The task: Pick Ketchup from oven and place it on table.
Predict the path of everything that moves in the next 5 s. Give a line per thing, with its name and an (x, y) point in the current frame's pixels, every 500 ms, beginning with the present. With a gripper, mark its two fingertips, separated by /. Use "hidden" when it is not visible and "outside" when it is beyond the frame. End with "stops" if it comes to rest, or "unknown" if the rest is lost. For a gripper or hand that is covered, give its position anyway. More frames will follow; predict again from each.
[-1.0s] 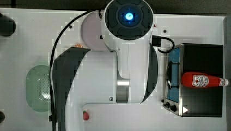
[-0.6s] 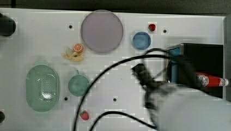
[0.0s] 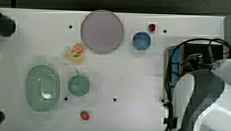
red ketchup bottle: (204, 80) (204, 80) (203, 80) (203, 80) (206, 79) (190, 63) hidden hidden (128, 65) (128, 67) hidden
gripper: (196, 88)/(189, 65) (219, 90)/(217, 68) (212, 93)/(213, 74) (203, 87)/(204, 73) (210, 84)/(210, 70) (199, 69)/(195, 51) (121, 56)/(110, 43) (120, 78)/(112, 68) (131, 74)/(124, 64) (128, 83)/(119, 71) (133, 57)/(121, 41)

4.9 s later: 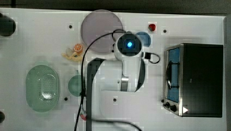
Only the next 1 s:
gripper: (131, 64)/(120, 49) (141, 44)/(124, 19) (141, 68)/(127, 49)

